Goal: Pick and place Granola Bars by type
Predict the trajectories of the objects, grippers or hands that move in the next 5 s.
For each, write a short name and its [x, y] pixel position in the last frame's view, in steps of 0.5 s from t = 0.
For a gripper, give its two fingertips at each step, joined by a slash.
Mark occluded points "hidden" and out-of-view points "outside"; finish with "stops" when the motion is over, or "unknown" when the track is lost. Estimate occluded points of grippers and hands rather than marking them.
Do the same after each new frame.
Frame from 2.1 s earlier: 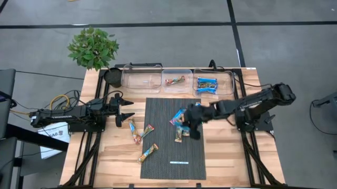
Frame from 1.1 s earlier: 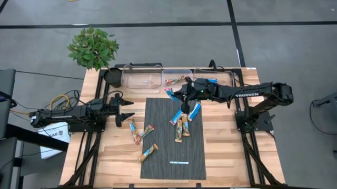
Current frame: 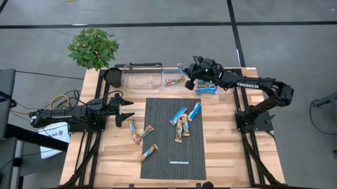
blue and red granola bar: [184, 71] hidden hidden hidden hidden hidden [177, 83] stops
robot's right gripper: [182, 70]/[182, 70] [183, 71]/[184, 70] [184, 75]/[184, 74] [181, 75]/[181, 74] [179, 81]/[179, 81] [179, 83]/[179, 81] [180, 83]/[179, 81] [179, 82]/[179, 79] [182, 94]/[181, 91] [188, 111]/[186, 108] [183, 119]/[181, 116]

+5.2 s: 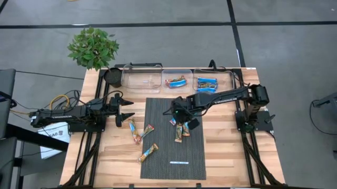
blue and red granola bar: [178, 116] [178, 116] [178, 116] [178, 116] [178, 116] [177, 115] [175, 113] [172, 109] [168, 96] [168, 81] [173, 74]
robot's right gripper: [181, 117]/[179, 114] [179, 117]/[176, 111] [180, 117]/[176, 112] [179, 117]/[177, 114] [178, 116]/[177, 115] [177, 115]/[177, 115] [176, 112]/[176, 112] [173, 108]/[173, 108] [168, 97]/[168, 97] [168, 78]/[168, 78] [173, 73]/[173, 73]

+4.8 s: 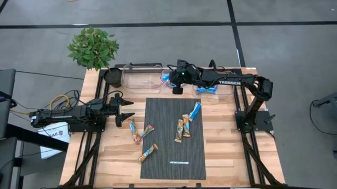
robot's right gripper: [170, 75]/[170, 75] [176, 73]/[176, 73] [178, 74]/[178, 74] [177, 76]/[177, 75] [177, 76]/[178, 74] [172, 80]/[173, 77] [178, 97]/[179, 94] [194, 108]/[195, 105] [200, 118]/[201, 115] [204, 121]/[204, 118] [207, 121]/[206, 118]

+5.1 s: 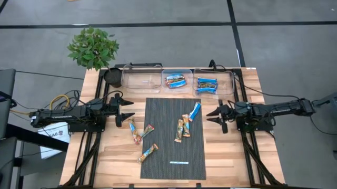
robot's left gripper: [134, 104]/[135, 113] [134, 104]/[135, 113] [134, 104]/[135, 113] [134, 103]/[135, 113] [134, 103]/[134, 112] [136, 101]/[138, 111] [142, 106]/[144, 117] [142, 121]/[141, 132] [142, 127]/[146, 136] stops

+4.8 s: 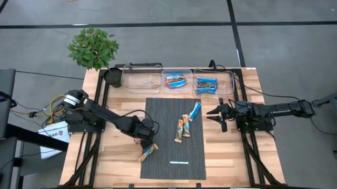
red and green granola bar: [144, 133] [144, 133] [144, 133] [144, 133] [147, 133] [159, 128] [166, 115] [164, 103] [162, 89] [167, 77] hidden
robot's left gripper: [143, 128]/[148, 137] [141, 127]/[146, 136] [142, 129]/[145, 134] [142, 131]/[144, 133] [145, 132]/[145, 133] [157, 130]/[157, 131] [167, 114]/[167, 114] [163, 97]/[163, 97] [162, 88]/[162, 88] [167, 76]/[167, 76] [177, 76]/[177, 76]

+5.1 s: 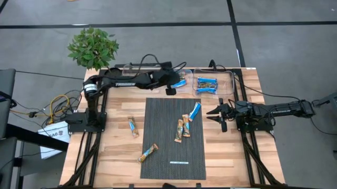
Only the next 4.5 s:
robot's left gripper: [177, 76]/[177, 76] [177, 78]/[177, 79] [176, 78]/[176, 79] [176, 76]/[176, 80] [177, 78]/[177, 82] [178, 86]/[178, 90] [171, 97]/[172, 101] [161, 106]/[163, 110] [140, 114]/[143, 115] [127, 116]/[132, 116]

